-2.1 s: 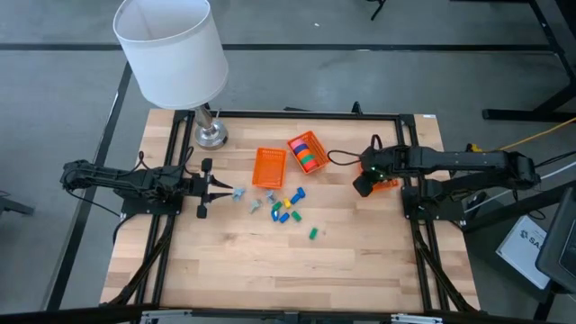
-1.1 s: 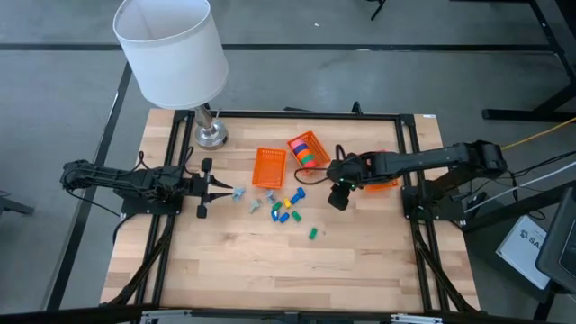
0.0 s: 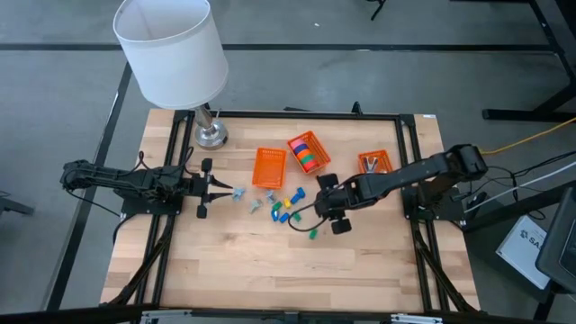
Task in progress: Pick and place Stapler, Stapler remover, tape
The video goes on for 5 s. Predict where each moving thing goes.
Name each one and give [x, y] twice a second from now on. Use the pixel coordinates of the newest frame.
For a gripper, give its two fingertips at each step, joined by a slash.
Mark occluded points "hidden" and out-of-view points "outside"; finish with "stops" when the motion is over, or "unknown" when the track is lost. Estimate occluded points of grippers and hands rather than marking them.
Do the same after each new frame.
small green stapler: [313, 233] [313, 233] [313, 233] hidden hidden hidden hidden hidden hidden [282, 191] [277, 188]
robot's right gripper: [323, 211]/[321, 203] [313, 221]/[311, 212] [312, 226]/[310, 217] [313, 228]/[311, 219] [316, 237]/[313, 229] [317, 241]/[311, 230] [316, 239]/[310, 228] [312, 238]/[309, 232] [306, 227]/[304, 222] [287, 203]/[286, 198] [273, 184]/[273, 179]

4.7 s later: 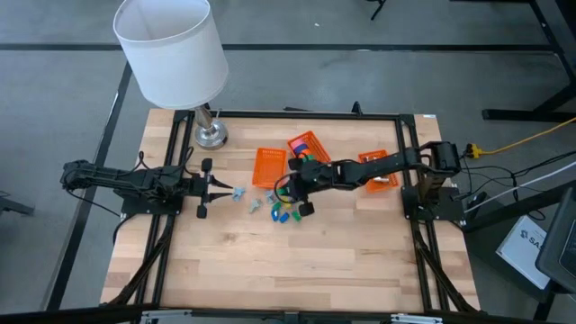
small green stapler: [282, 191] [274, 186] [267, 182] [262, 179] stops
robot's right gripper: [280, 194]/[280, 189] [271, 184]/[270, 179] [270, 180]/[269, 174] [269, 177]/[269, 171] [294, 178]/[295, 171] [330, 181]/[331, 175] [346, 176]/[348, 170] [355, 178]/[356, 173] [353, 176]/[355, 170] [356, 180]/[356, 174] [362, 181]/[362, 175]

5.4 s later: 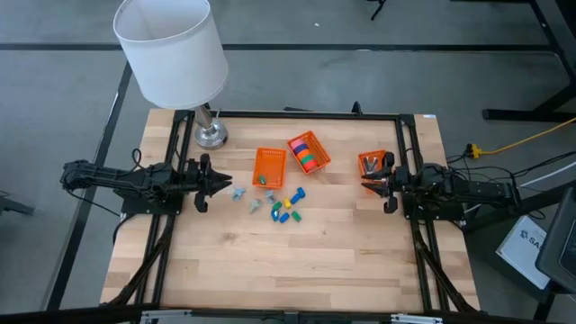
robot's left gripper: [232, 178]/[232, 182] [233, 176]/[234, 180] [241, 177]/[242, 182] [248, 180]/[249, 188] [249, 194]/[249, 204] [245, 189]/[245, 199] [261, 184]/[260, 194] [265, 191]/[264, 202] [282, 204]/[279, 214] [279, 196]/[279, 205] [269, 194]/[269, 203]

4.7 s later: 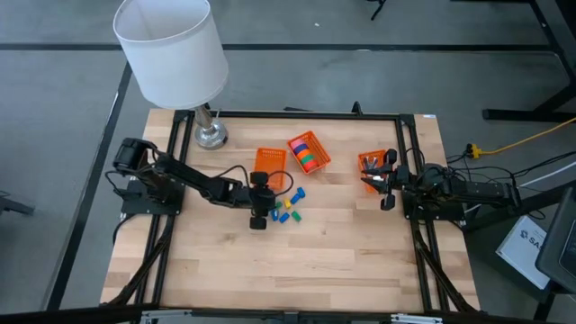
small green stapler: [277, 205] [277, 197] [277, 197] [277, 197] [277, 197] hidden hidden hidden [283, 177] [278, 154] [268, 145]
robot's left gripper: [277, 196]/[276, 206] [261, 194]/[262, 203] [256, 197]/[256, 206] [269, 196]/[270, 206] [271, 194]/[275, 205] [276, 194]/[281, 205] [279, 194]/[283, 204] [278, 197]/[279, 200] [283, 177]/[284, 180] [278, 151]/[280, 155] [263, 145]/[265, 148]

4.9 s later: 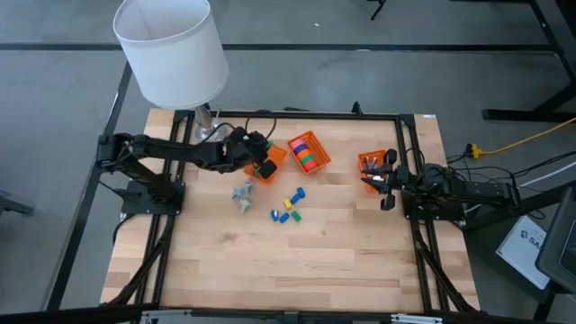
small green stapler: [268, 145] hidden hidden hidden hidden hidden hidden [262, 160] stops
robot's left gripper: [266, 144]/[268, 147] [256, 145]/[259, 148] [256, 148]/[258, 150] [264, 151]/[267, 153] [265, 155]/[268, 159] [264, 154]/[269, 158] [280, 153]/[283, 159] [298, 176]/[299, 183] [299, 193]/[298, 201] [280, 207]/[277, 216] [278, 211]/[270, 221]

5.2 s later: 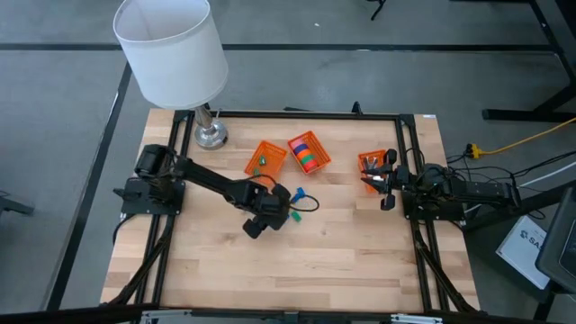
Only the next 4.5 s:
robot's left gripper: [280, 212]/[272, 222] [282, 212]/[273, 220] [279, 213]/[273, 220] [275, 214]/[274, 217] [277, 196]/[276, 199] [291, 174]/[290, 177] [293, 156]/[292, 159] [283, 150]/[283, 153] [273, 154]/[273, 158] [269, 152]/[270, 156]

